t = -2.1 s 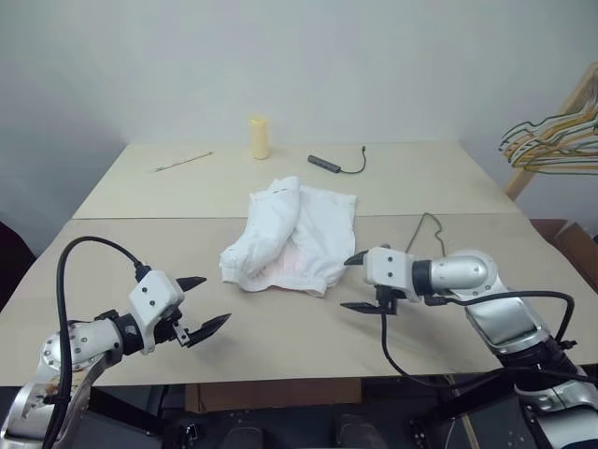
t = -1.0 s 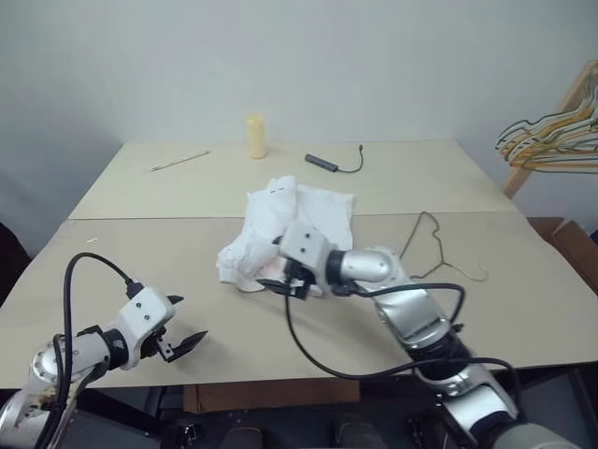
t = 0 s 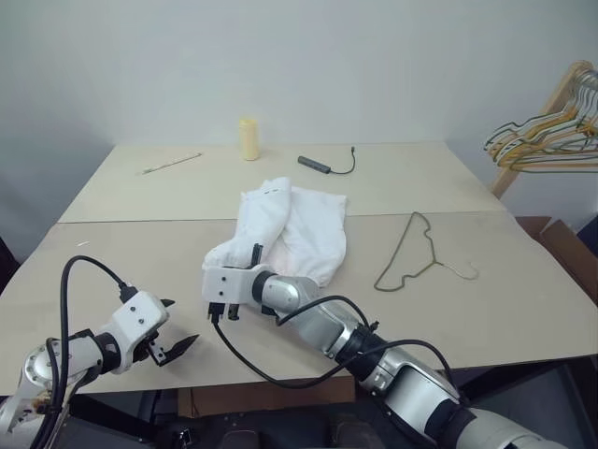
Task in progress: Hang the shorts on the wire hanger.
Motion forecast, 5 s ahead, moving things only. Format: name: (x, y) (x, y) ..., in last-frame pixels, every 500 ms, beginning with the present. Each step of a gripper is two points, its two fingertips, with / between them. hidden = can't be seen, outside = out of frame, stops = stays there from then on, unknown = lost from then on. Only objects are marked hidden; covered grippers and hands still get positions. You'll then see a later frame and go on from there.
white shorts: (281, 238) (291, 242) (303, 247) (302, 247) (293, 245) (283, 243) (284, 256) (285, 269) (283, 266) (274, 267) (243, 286)
green wire hanger: (416, 255) (415, 254) (414, 252) (412, 251) (404, 247) (395, 242) (394, 243) (394, 244) (392, 245) (391, 245) (395, 247)
left gripper: (176, 301)/(200, 335) (174, 297)/(198, 331) (173, 293)/(196, 327) (172, 293)/(194, 327) (176, 290)/(196, 325) (180, 285)/(199, 321) (190, 276)/(204, 313) (201, 269)/(210, 303) (207, 277)/(212, 293) (198, 295)/(199, 300) (140, 365)/(141, 371)
right gripper: (224, 267)/(217, 295) (280, 288)/(277, 305) (349, 313)/(351, 318) (346, 291)/(363, 332) (332, 288)/(338, 320) (323, 297)/(322, 311) (345, 312)/(347, 318) (367, 322)/(369, 326) (359, 317)/(362, 321) (350, 309)/(353, 312) (332, 319)/(335, 322)

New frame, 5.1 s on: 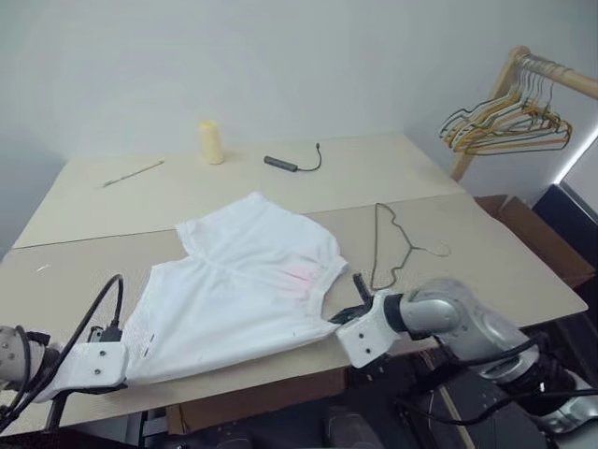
white shorts: (237, 290) (253, 180) (250, 132) (237, 263) (229, 294) (225, 302) (213, 304) (201, 308) (198, 311) (198, 311) (204, 309)
green wire hanger: (396, 247) (395, 245) (383, 239) (384, 243) (396, 246) (393, 245) (388, 241) (382, 236) stops
left gripper: (128, 379)/(129, 385) (157, 291)/(158, 296) outside (147, 334)/(147, 340) (141, 386)/(140, 398) (155, 334)/(156, 372) (204, 269)/(210, 320) (238, 245)/(245, 294) (250, 239)/(258, 288) (253, 239)/(262, 288) (251, 228)/(267, 273)
right gripper: (329, 321)/(332, 324) (346, 155)/(347, 160) (343, 116)/(347, 122) (321, 284)/(327, 293) (339, 300)/(349, 311) (360, 268)/(355, 289) (373, 253)/(355, 272) (382, 254)/(362, 266) (378, 256)/(359, 265) (380, 259)/(369, 265) (382, 261)/(378, 265)

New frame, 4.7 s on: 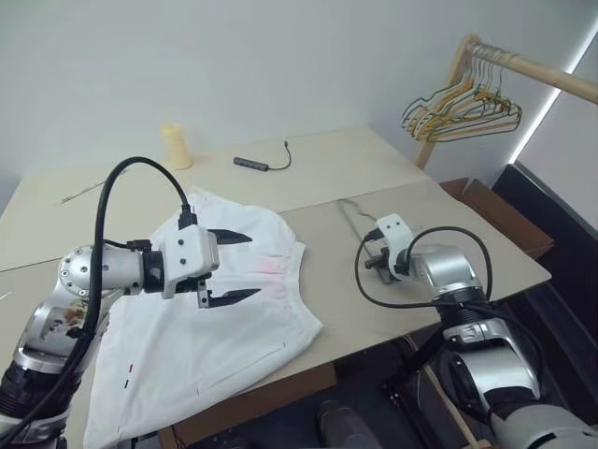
white shorts: (199, 311) (207, 307) (205, 308) (205, 308) (205, 308) (205, 308) (205, 308) (219, 303) stops
green wire hanger: (381, 234) (377, 234) (314, 152) (272, 159) (264, 167) (250, 162) (214, 139) (204, 134) (225, 146) (236, 148) (265, 163)
left gripper: (252, 239)/(262, 289) (250, 221)/(271, 263) (263, 185)/(269, 184) (250, 162)/(254, 156) (228, 162)/(230, 157) (214, 152)/(216, 148) (166, 126)/(168, 122) (149, 120)/(151, 117) (173, 133)/(176, 132) (199, 157)/(206, 167) (235, 203)/(248, 229)
right gripper: (384, 259)/(378, 265) (381, 262)/(377, 266) (336, 210)/(335, 213) (309, 220)/(307, 224) (310, 230)/(308, 237) (324, 245)/(319, 265) (317, 258)/(312, 281) (294, 248)/(290, 269) (283, 251)/(281, 267) (282, 258)/(281, 267) (298, 268)/(297, 272)

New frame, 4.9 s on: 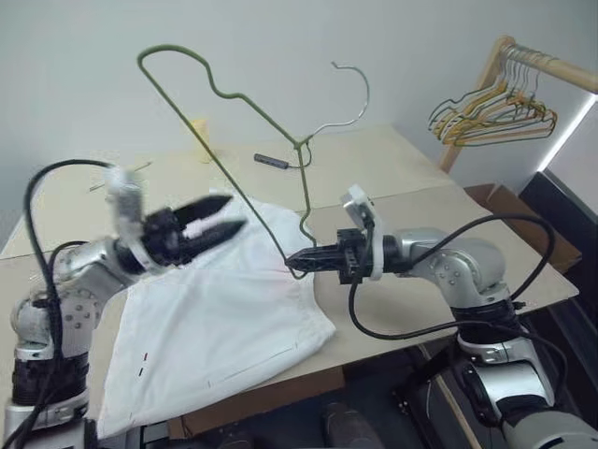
white shorts: (218, 303) (218, 303) (218, 303) (218, 303) (218, 303) (216, 302) (219, 303) (241, 290) (233, 293) (226, 299) (221, 305)
green wire hanger: (252, 150) (314, 215) (375, 281) (374, 289) (369, 294) (355, 281) (336, 269) (338, 248) (314, 225) (287, 218) (268, 228)
left gripper: (233, 196)/(247, 221) (242, 232)/(255, 264) (252, 267)/(263, 307) (253, 267)/(264, 308) (253, 268)/(264, 309) (257, 269)/(268, 311) (259, 271)/(271, 314) (260, 273)/(272, 315) (237, 179)/(250, 228) (226, 146)/(232, 194) (225, 192)/(226, 224)
right gripper: (286, 260)/(285, 264) (344, 300)/(344, 304) (403, 340)/(403, 345) (400, 345)/(401, 350) (395, 348)/(396, 353) (383, 340)/(383, 343) (370, 318)/(370, 323) (364, 295)/(365, 298) (353, 274)/(354, 278) (339, 264)/(340, 268) (328, 266)/(328, 270)

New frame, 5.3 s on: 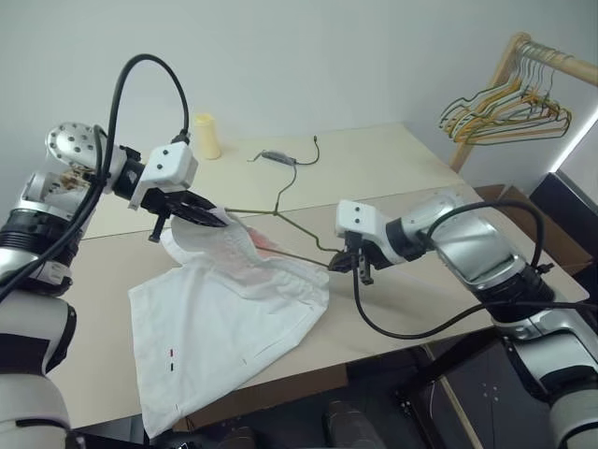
white shorts: (221, 306) (219, 305) (214, 304) (213, 304) (226, 304) (251, 299) (264, 292) (273, 287) (278, 285) (278, 285) (282, 274)
green wire hanger: (266, 229) (257, 224) (251, 219) (249, 216) (252, 219) (257, 224) (265, 220) (268, 216) (271, 214) (270, 215) (288, 197)
left gripper: (218, 209)/(228, 225) (207, 204)/(216, 219) (202, 201)/(211, 217) (199, 202)/(210, 217) (200, 206)/(212, 221) (205, 213)/(217, 227) (212, 211)/(224, 225) (214, 206)/(226, 221) (217, 203)/(229, 218) (219, 201)/(229, 219) (208, 161)/(224, 196)
right gripper: (329, 266)/(329, 269) (329, 236)/(321, 268) (322, 258)/(314, 275) (305, 287)/(301, 292) (323, 271)/(322, 275) (339, 242)/(338, 246) (334, 226)/(332, 230) (327, 220)/(321, 231) (322, 215)/(308, 238) (323, 222)/(312, 237) (333, 223)/(327, 230)

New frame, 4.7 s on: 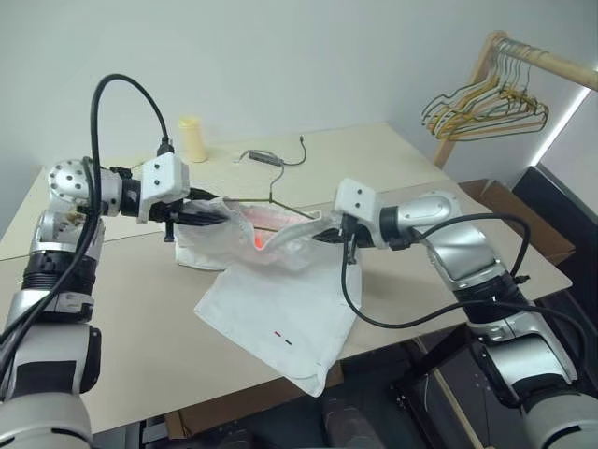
white shorts: (278, 284) (285, 267) (367, 241) (440, 223) (482, 216) (492, 218) (495, 223) (495, 224) (497, 226) (519, 246) (552, 287)
green wire hanger: (269, 214) (301, 185) (428, 176) (528, 164) (563, 154) hidden hidden hidden hidden hidden hidden
left gripper: (221, 197)/(230, 219) (199, 138)/(221, 181) (220, 138)/(242, 183) (233, 138)/(255, 183) (229, 134)/(251, 179) (226, 132)/(248, 178) (230, 138)/(252, 184) (231, 139)/(253, 186) (221, 154)/(244, 197) (201, 199)/(229, 233) (197, 249)/(228, 277)
right gripper: (320, 227)/(312, 238) (342, 220)/(337, 224) (424, 197)/(420, 201) (500, 173)/(497, 177) (556, 154)/(553, 159) (580, 155)/(577, 161) (585, 164)/(582, 177) (587, 164)/(584, 187) outside (401, 134)/(369, 174) (323, 214)/(316, 253)

